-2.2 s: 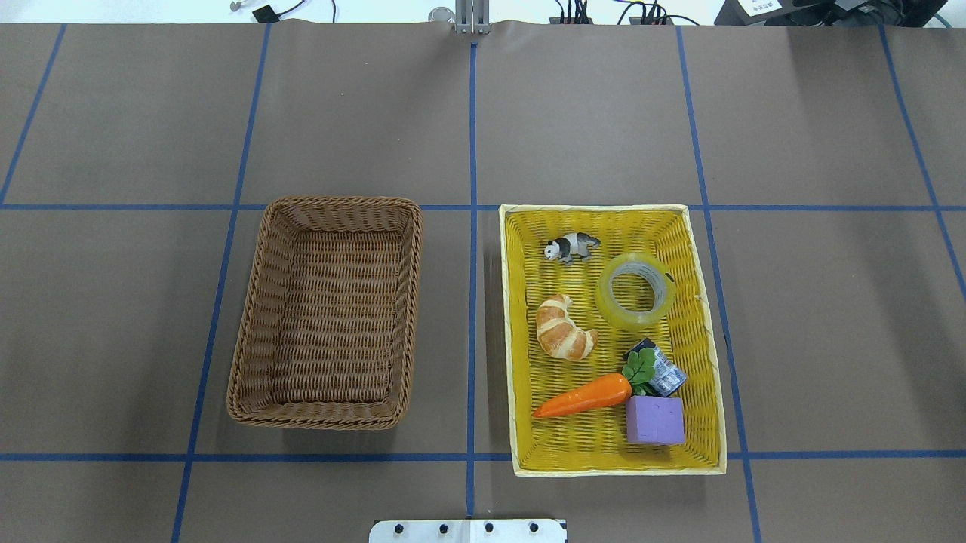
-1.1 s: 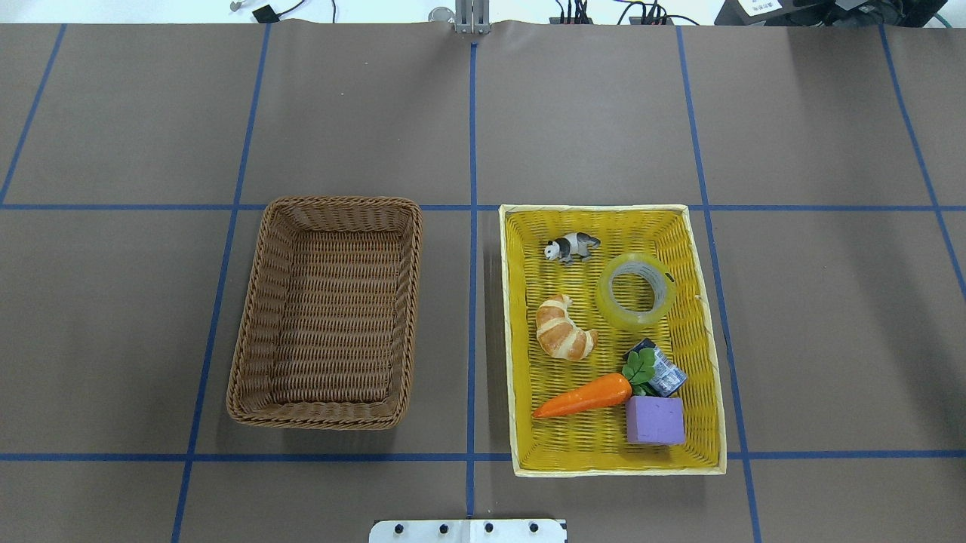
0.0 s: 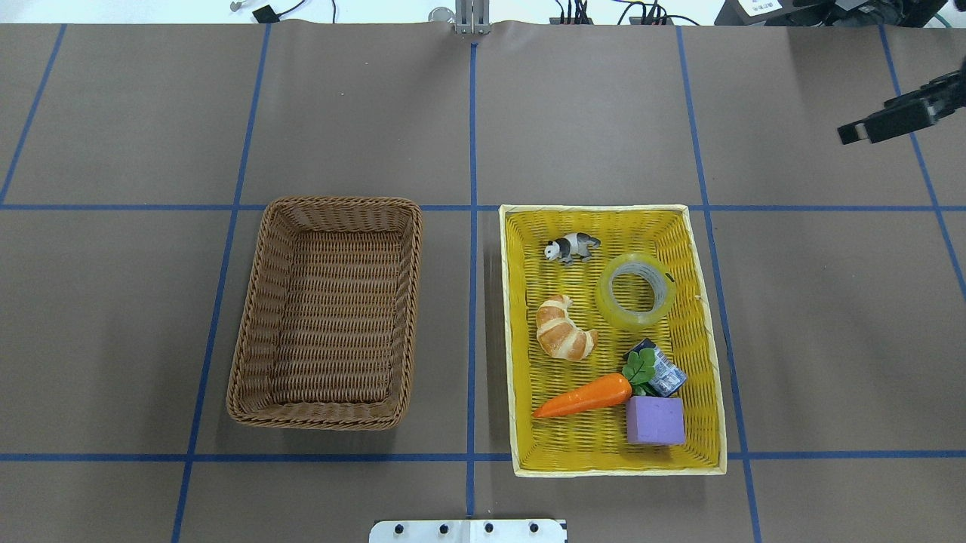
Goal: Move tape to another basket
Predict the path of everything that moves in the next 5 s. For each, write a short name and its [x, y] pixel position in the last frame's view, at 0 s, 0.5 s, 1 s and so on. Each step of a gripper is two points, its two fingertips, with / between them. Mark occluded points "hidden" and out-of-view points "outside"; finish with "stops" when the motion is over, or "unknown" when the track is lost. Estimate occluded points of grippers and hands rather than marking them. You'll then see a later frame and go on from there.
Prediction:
yellow tape roll: [635, 291] [635, 291] [635, 291] [635, 291] [635, 291] [633, 287] [637, 227] [634, 171] [547, 166] [469, 162] [440, 167]
robot's left gripper: outside outside outside outside outside outside outside outside [111, 104]/[151, 110] [272, 112]/[310, 110] [329, 126]/[367, 125]
robot's right gripper: [845, 137]/[889, 112] [693, 193]/[744, 170] [651, 247]/[696, 218] [654, 265]/[690, 234] [647, 281]/[676, 253] [649, 273]/[658, 265] [663, 225]/[672, 217] [654, 161]/[666, 155] [582, 145]/[594, 141] [487, 156]/[500, 151] [447, 164]/[460, 160]

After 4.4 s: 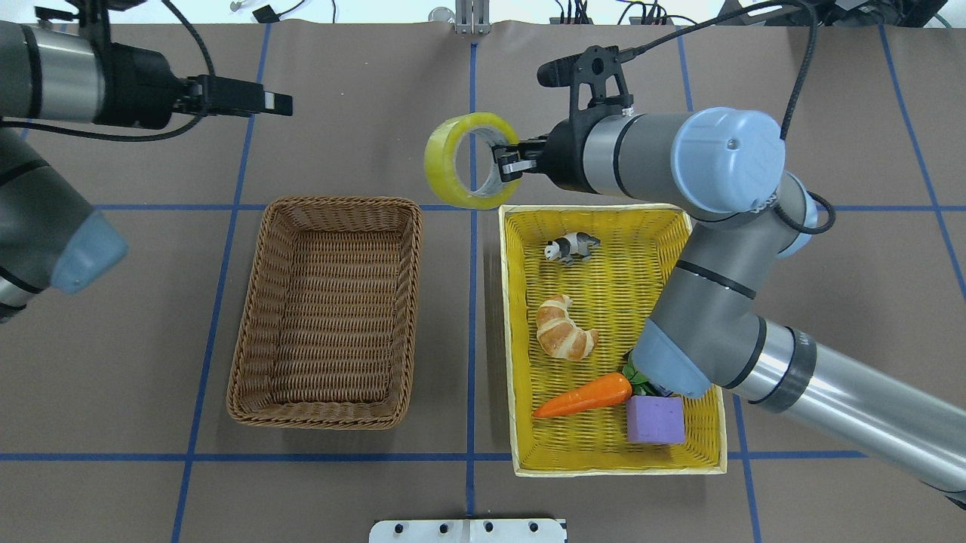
yellow tape roll: [474, 161] [445, 166] [416, 171] [397, 176] [387, 181] [377, 186] [352, 202] [343, 221] [362, 248] [344, 260] [337, 264]
robot's left gripper: [250, 109]/[288, 107] [325, 123]/[364, 121] [344, 143]/[383, 143] [357, 154]/[390, 155] [360, 153]/[383, 153] [343, 166]/[365, 163] [317, 192]/[334, 178] [311, 212]/[326, 200] [332, 240]/[346, 230] [301, 253]/[323, 244] [217, 219]/[242, 211]
robot's right gripper: [501, 154]/[513, 150] [451, 163]/[464, 159] [431, 165]/[444, 160] [427, 165]/[441, 161] [423, 180]/[479, 162] [518, 156]/[575, 143] [711, 116]/[768, 94] [912, 132]/outside outside stops

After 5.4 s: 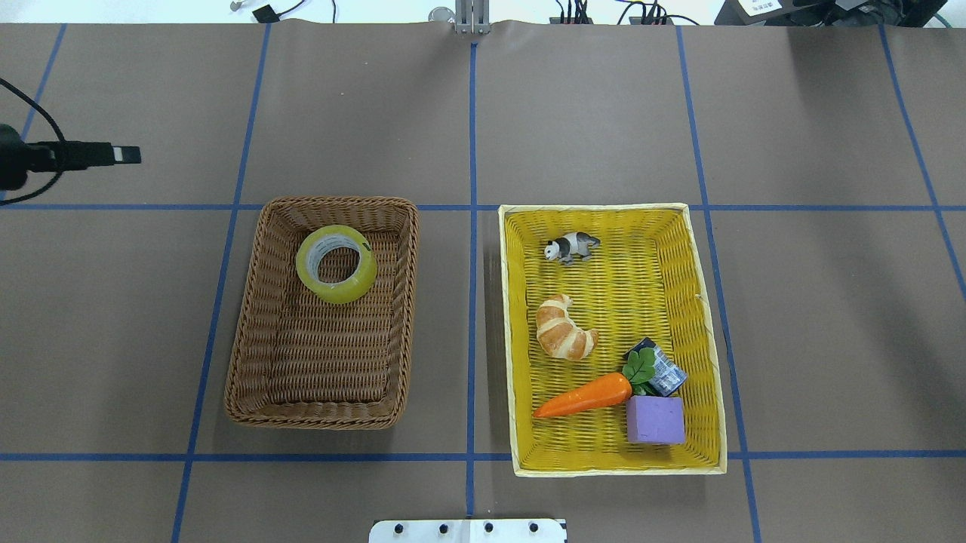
robot's left gripper: [98, 157]/[134, 155] outside outside outside outside outside outside outside outside stops

